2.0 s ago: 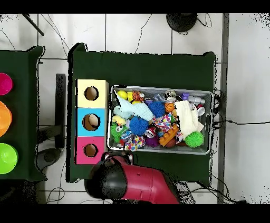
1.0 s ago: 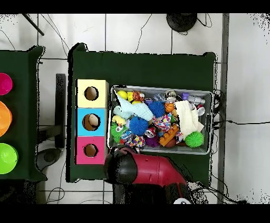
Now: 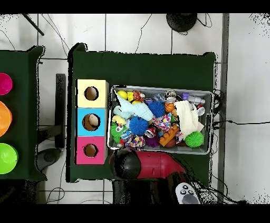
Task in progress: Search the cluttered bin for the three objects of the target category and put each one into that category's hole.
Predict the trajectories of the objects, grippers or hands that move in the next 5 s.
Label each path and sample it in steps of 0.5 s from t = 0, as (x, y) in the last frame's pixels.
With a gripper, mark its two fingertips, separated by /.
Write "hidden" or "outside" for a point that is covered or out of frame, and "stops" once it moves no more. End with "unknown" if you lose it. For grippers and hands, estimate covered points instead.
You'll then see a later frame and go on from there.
gripper: (125, 150)/(133, 149) (124, 151)/(132, 150) (125, 149)/(133, 147) (127, 142)/(135, 141) (130, 135)/(138, 134) (132, 130)/(140, 129) (139, 131)/(147, 129) (143, 130)/(151, 129) (141, 136)/(150, 135) (134, 142)/(143, 141) (131, 140)/(139, 138)

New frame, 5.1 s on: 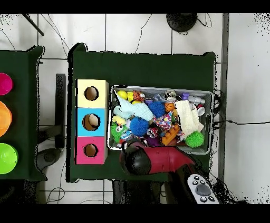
polka-dot cloth: (135, 143) (135, 143) (135, 143) (137, 143) (140, 143) (142, 143) (145, 142) (148, 141) (147, 141) (146, 143) (144, 148)
crushed red soda can: (153, 133) (153, 133) (153, 133) (153, 133) (153, 132) (154, 132) (156, 131) (159, 133) (162, 133) (166, 132) (167, 133)
gripper: (130, 140)/(139, 138) (128, 143)/(136, 141) (128, 146)/(136, 144) (131, 144)/(139, 142) (135, 141)/(143, 139) (137, 138)/(145, 136) (141, 135)/(148, 133) (144, 131)/(151, 129) (147, 131)/(154, 129) (152, 134)/(160, 133) (147, 146)/(155, 144)

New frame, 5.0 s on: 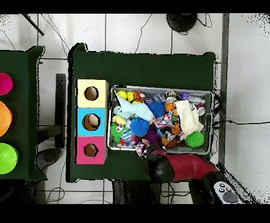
polka-dot cloth: (144, 148) (138, 151) (133, 151) (134, 150) (129, 149) (117, 149) (103, 148) (93, 144) (88, 140) (87, 134) (80, 125)
gripper: (145, 148)/(153, 146) (136, 154)/(143, 151) (136, 155)/(136, 155) (139, 152)/(139, 152) (134, 152)/(134, 152) (119, 153)/(119, 153) (102, 150)/(102, 150) (94, 147)/(94, 147) (91, 139)/(91, 139) (87, 132)/(87, 132) (79, 124)/(79, 124)

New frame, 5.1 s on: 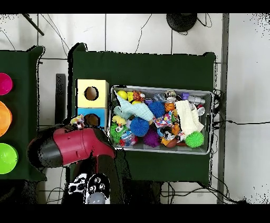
polka-dot cloth: (78, 123) (72, 114) (75, 106) (83, 101) (90, 99) (91, 97) (89, 95) (88, 94) (88, 93) (90, 93) hidden
gripper: (79, 125)/(79, 125) (73, 119)/(73, 119) (73, 108)/(73, 108) (83, 102)/(83, 102) (91, 100)/(91, 100) (92, 98)/(92, 98) (91, 95)/(91, 95) (86, 92)/(86, 92) (88, 90)/(88, 90) (92, 89)/(92, 89) (98, 86)/(98, 86)

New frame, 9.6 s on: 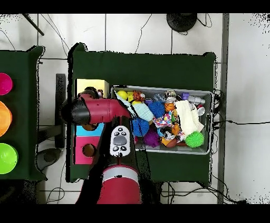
gripper: (94, 90)/(97, 90) (95, 91)/(95, 91) (94, 91)/(94, 91) (92, 91)/(95, 90) (89, 91)/(98, 90) (90, 95)/(99, 93) (111, 91)/(121, 90) (142, 89)/(153, 89) (163, 90)/(173, 90) (169, 91)/(179, 91) (164, 92)/(174, 91)

